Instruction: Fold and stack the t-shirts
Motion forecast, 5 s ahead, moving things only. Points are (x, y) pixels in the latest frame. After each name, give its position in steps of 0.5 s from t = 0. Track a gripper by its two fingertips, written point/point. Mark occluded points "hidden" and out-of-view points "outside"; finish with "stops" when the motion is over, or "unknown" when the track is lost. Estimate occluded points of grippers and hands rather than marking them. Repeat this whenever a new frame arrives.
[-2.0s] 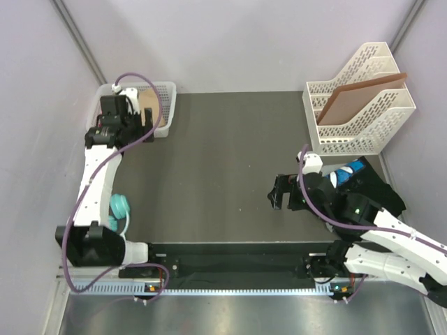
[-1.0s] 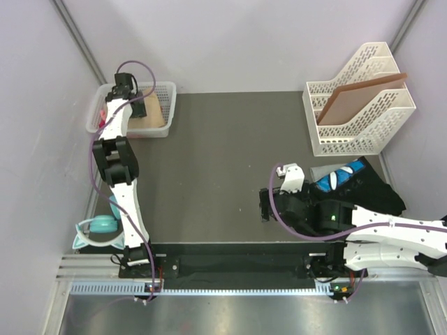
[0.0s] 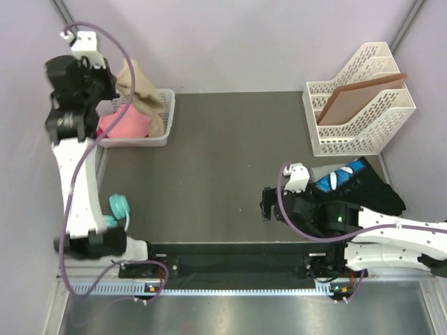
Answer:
tan t-shirt: (142, 98) (195, 187) (218, 195) (218, 211) (218, 213) (218, 213) (219, 213) (212, 188) (213, 194) stops
robot's left gripper: (116, 78)/(116, 78) (171, 135)/(171, 135) (219, 170)/(219, 170) (218, 161)/(231, 178) (183, 175)/(201, 188) (190, 177)/(205, 187) (203, 184)/(203, 184) (186, 130)/(186, 130) (184, 155)/(184, 155) (183, 160)/(183, 160) (182, 161)/(182, 161)
robot's right gripper: (262, 201)/(289, 197) (281, 193)/(305, 192) (281, 194)/(304, 193) (256, 207)/(281, 200) (250, 216)/(275, 207) (251, 217)/(276, 209) (258, 218)/(280, 212) (259, 212)/(282, 209) (241, 212)/(257, 208) (249, 219)/(263, 217) (254, 222)/(263, 221)

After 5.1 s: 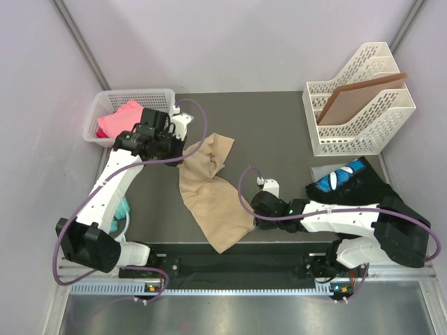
tan t-shirt: (213, 194) (213, 194) (217, 188) (223, 175) (218, 164) (227, 148) (225, 141) (219, 196) (208, 200) stops
robot's left gripper: (182, 161)/(182, 161) (182, 164)/(182, 164) (180, 164)/(180, 164) (160, 129)/(160, 129) (141, 121)/(141, 121) (158, 85)/(158, 85) (143, 114)/(143, 114) (152, 195)/(159, 204) (161, 176)/(165, 181) (158, 156)/(165, 159) (160, 159)/(167, 162)
robot's right gripper: (255, 222)/(262, 221) (257, 221)/(260, 221) (258, 208)/(258, 208) (282, 162)/(282, 162) (314, 157)/(314, 157) (317, 125)/(317, 125) (320, 141)/(320, 141) (308, 214)/(321, 216) (298, 185)/(310, 187) (290, 166)/(308, 170) (290, 171)/(306, 175)

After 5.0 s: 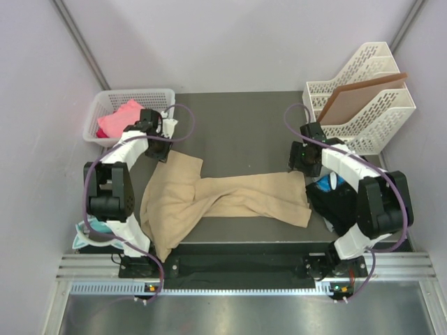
robot's left gripper: (160, 159)/(167, 162) (161, 160)/(170, 163) (161, 157)/(169, 159) (167, 165)/(168, 165) (163, 162)/(166, 163) (160, 169)/(164, 171) (156, 163)/(162, 165) (160, 160)/(164, 161) (164, 165)/(164, 165) (161, 163)/(161, 163) (159, 164)/(159, 164)
robot's right gripper: (290, 171)/(306, 175) (288, 177)/(303, 180) (289, 176)/(301, 179) (295, 179)/(297, 179) (296, 178)/(296, 178) (296, 181)/(297, 181) (296, 183)/(297, 183) (297, 181)/(298, 181) (298, 179)/(298, 179) (291, 176)/(304, 179) (298, 178)/(298, 178)

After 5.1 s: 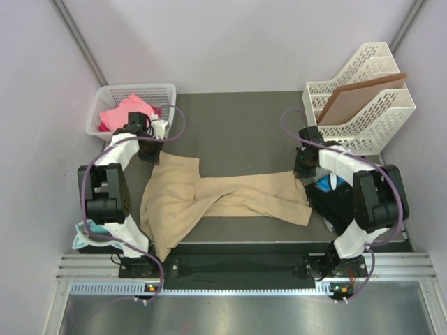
tan t-shirt: (208, 199) (208, 147) (223, 174) (220, 188) (225, 191) (219, 173) (203, 183) (211, 214) (225, 210) (226, 197) (226, 196)
robot's left gripper: (159, 162)/(159, 162) (133, 105)/(133, 105) (100, 104)/(100, 104) (87, 109)/(87, 109) (133, 115)/(133, 115) (142, 96)/(142, 96) (83, 132)/(83, 132) (100, 123)/(100, 123) (145, 124)/(145, 124) (150, 116)/(150, 116) (151, 110)/(151, 110)
robot's right gripper: (298, 176)/(298, 176) (309, 156)/(309, 156) (338, 166)/(338, 166) (360, 165)/(360, 165) (323, 154)/(323, 154) (307, 137)/(307, 137) (348, 156)/(348, 156) (344, 161)/(344, 161) (308, 148)/(308, 148) (303, 144)/(303, 144) (303, 133)/(303, 133)

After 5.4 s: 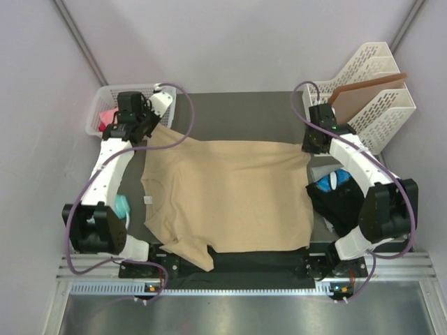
tan t-shirt: (226, 195) (227, 207) (227, 212) (227, 212) (227, 212) (227, 212) (227, 211) (224, 204) stops
robot's left gripper: (150, 122)/(150, 122) (152, 144)/(152, 144) (151, 172)/(157, 177) (147, 159)/(165, 175) (161, 164)/(174, 174) (166, 178)/(177, 186) (164, 178)/(175, 184) (165, 158)/(176, 163) (161, 177)/(172, 181) (158, 171)/(169, 174) (154, 166)/(163, 167)
robot's right gripper: (307, 150)/(307, 150) (309, 173)/(309, 173) (294, 187)/(314, 189) (286, 171)/(302, 173) (284, 179)/(299, 180) (283, 180)/(296, 181) (283, 178)/(295, 179) (279, 161)/(289, 162) stops

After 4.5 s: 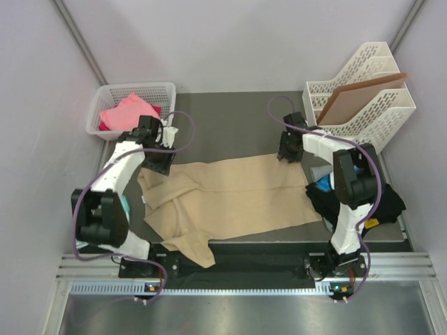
robot's left gripper: (158, 171)/(169, 174) (154, 166)/(163, 167) (140, 175)/(148, 175) (147, 181)/(147, 181) (146, 175)/(146, 175) (146, 169)/(146, 169) (146, 165)/(146, 164) (138, 146)/(154, 148) (178, 181)/(189, 191) (181, 195)/(189, 205) (168, 218)/(174, 234)
robot's right gripper: (281, 160)/(290, 162) (282, 161)/(290, 163) (284, 163)/(291, 164) (285, 164)/(290, 165) (286, 162)/(287, 162) (285, 158)/(285, 158) (290, 160)/(291, 160) (291, 160)/(304, 164) (297, 152)/(314, 156) (276, 182)/(293, 182) (274, 183)/(292, 183)

